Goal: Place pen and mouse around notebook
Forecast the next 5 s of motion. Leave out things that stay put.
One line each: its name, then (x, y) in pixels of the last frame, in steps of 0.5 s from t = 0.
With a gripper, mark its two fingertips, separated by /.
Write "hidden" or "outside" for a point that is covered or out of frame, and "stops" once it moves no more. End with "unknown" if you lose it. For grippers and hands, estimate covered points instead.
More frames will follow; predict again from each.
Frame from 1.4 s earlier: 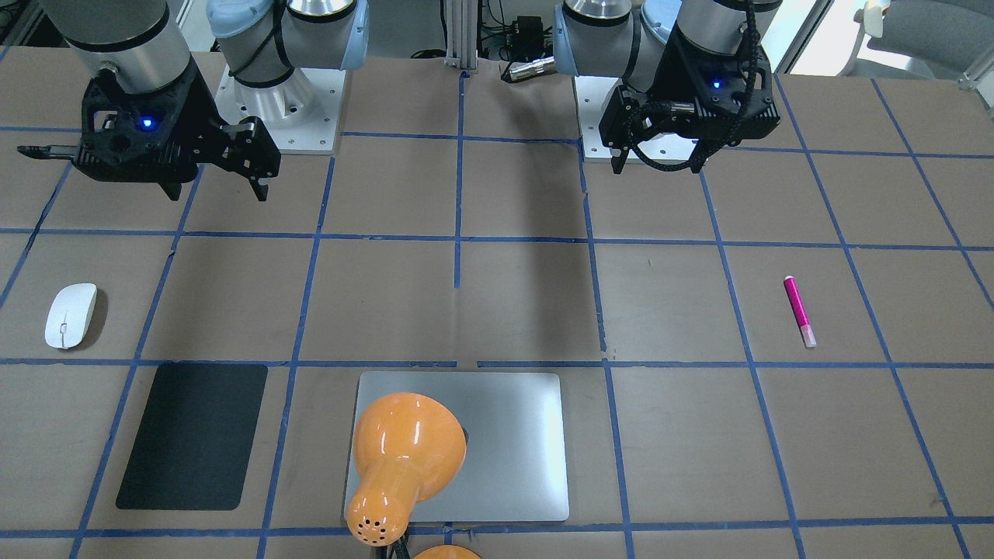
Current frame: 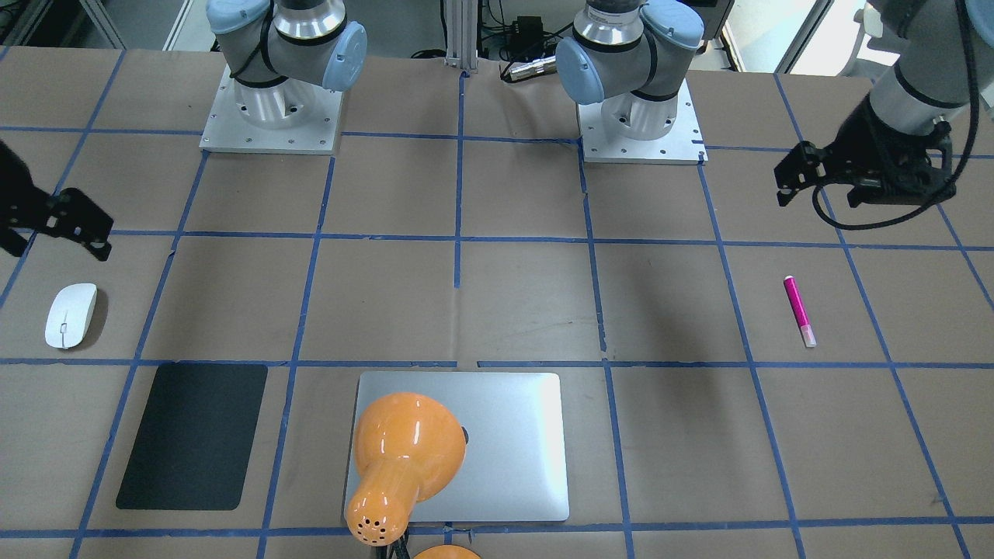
pink pen: (800, 311) (800, 311) (800, 311) (800, 311) (800, 311) (802, 309) (802, 304) (772, 291) (652, 286) (533, 280) (471, 281)
white computer mouse: (71, 315) (71, 315) (71, 315) (71, 315) (71, 315) (71, 315) (71, 315) (72, 316) (74, 332) (77, 348) (105, 384)
robot's left gripper: (840, 202)/(776, 201) (857, 277)/(800, 272) (836, 303)/(788, 299) (826, 312)/(787, 310) (809, 311)/(784, 310) (800, 310)/(791, 309) (797, 299)/(789, 300) (734, 283)/(726, 287) (624, 284)/(618, 290) (506, 278)/(502, 286) (463, 278)/(461, 287)
robot's right gripper: (110, 253)/(32, 248) (49, 296)/outside (65, 310)/outside (74, 315)/(11, 319) (79, 318)/(20, 323) (90, 319)/(33, 324) (102, 315)/(47, 319) (93, 317)/(55, 320) (85, 316)/(49, 318) (83, 338)/(43, 340) (124, 393)/(81, 393)

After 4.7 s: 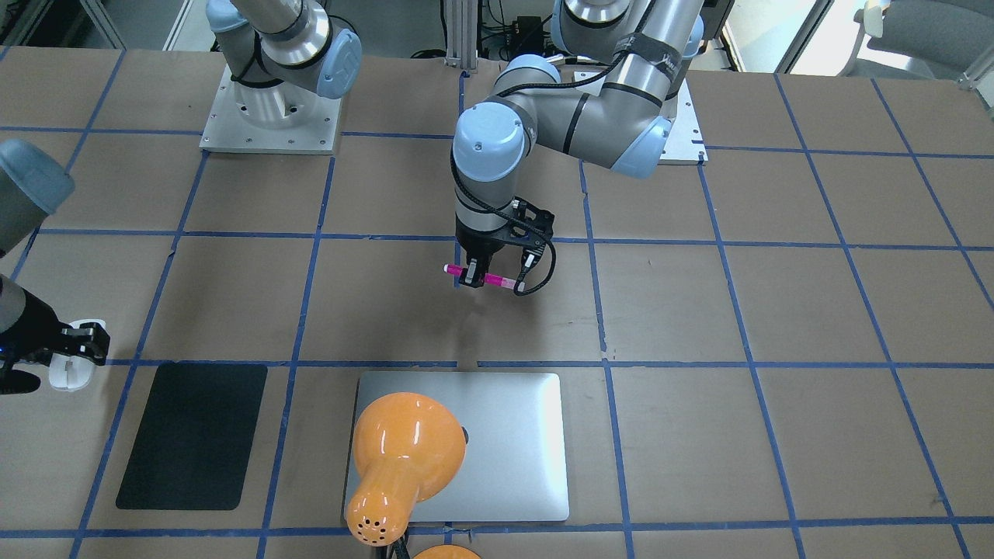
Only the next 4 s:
pink pen: (483, 278) (463, 284) (455, 287) stops
white computer mouse: (78, 354) (125, 406) (173, 435) (180, 437) (188, 439) stops
robot's left gripper: (481, 275)/(478, 283) (454, 281)/(452, 290) (456, 273)/(446, 297) (501, 234)/(459, 265) (591, 192)/(528, 202) (653, 188)/(582, 187) (680, 203)/(607, 203) stops
robot's right gripper: (99, 358)/(58, 360) (147, 415)/(105, 413) (193, 440)/(154, 436) (209, 440)/(170, 437) (211, 440)/(152, 435) (196, 403)/(129, 397) (190, 282)/(118, 273) (232, 221)/(158, 209) (246, 198)/(171, 186)

